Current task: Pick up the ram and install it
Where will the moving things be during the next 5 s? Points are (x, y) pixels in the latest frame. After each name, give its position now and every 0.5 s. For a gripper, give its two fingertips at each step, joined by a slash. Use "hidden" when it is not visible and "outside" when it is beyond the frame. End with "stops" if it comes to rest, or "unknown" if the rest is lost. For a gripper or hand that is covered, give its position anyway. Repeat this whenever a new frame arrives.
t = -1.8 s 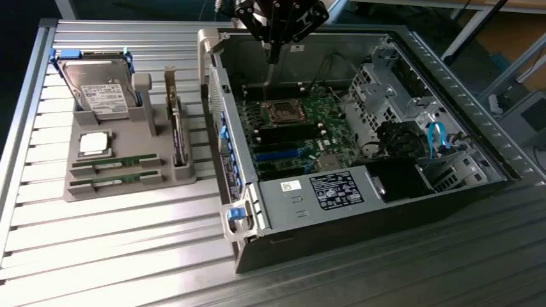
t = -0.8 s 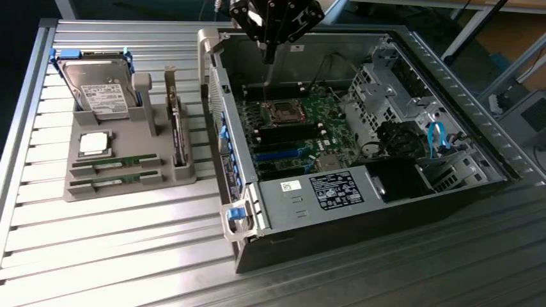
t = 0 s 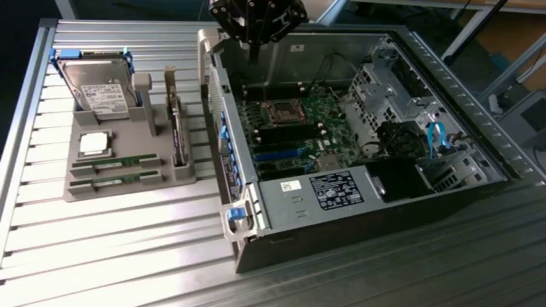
black two-finger gripper: (251, 64)/(256, 64) (241, 64)/(246, 64) (232, 65)/(237, 65) (222, 65)/(227, 65) (212, 65)/(217, 65) (203, 65)/(208, 65) (193, 66)/(198, 66) (183, 66)/(188, 66) (172, 67)/(177, 67) (160, 67)/(165, 67) (148, 68)/(154, 68)

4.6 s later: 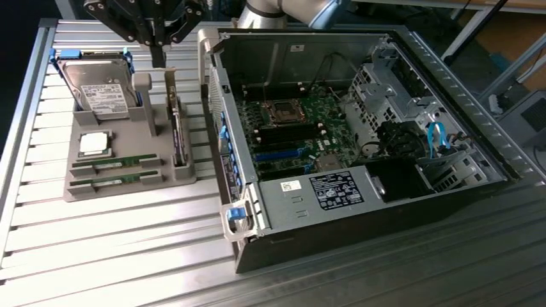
black two-finger gripper: (157, 67)/(162, 67) (146, 68)/(151, 68) (136, 68)/(141, 68) (125, 68)/(130, 68) (115, 68)/(120, 68) (103, 69)/(109, 69) (94, 69)/(99, 69) (86, 70)/(91, 69) (81, 70)/(86, 70) stops

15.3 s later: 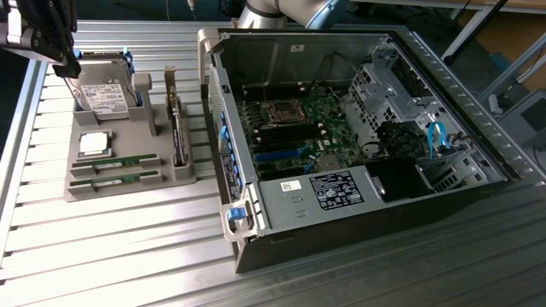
black two-finger gripper: (67, 77)/(71, 74) (67, 77)/(70, 74) (67, 77)/(70, 74) (67, 77)/(70, 74) (67, 78)/(69, 74) (67, 78)/(69, 75) (67, 79)/(68, 75) (67, 81)/(69, 77) (69, 85)/(71, 82) (71, 89)/(73, 86) (73, 93)/(75, 90)

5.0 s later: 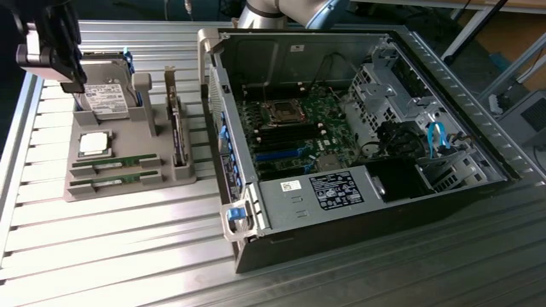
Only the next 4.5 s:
black two-finger gripper: (73, 93)/(75, 90) (77, 98)/(78, 95) (80, 103)/(81, 100) (83, 108)/(83, 105) (86, 113)/(86, 109) (88, 117)/(89, 114) (90, 122)/(91, 119) (93, 127)/(93, 124) (95, 131)/(96, 128) (98, 136)/(99, 132)

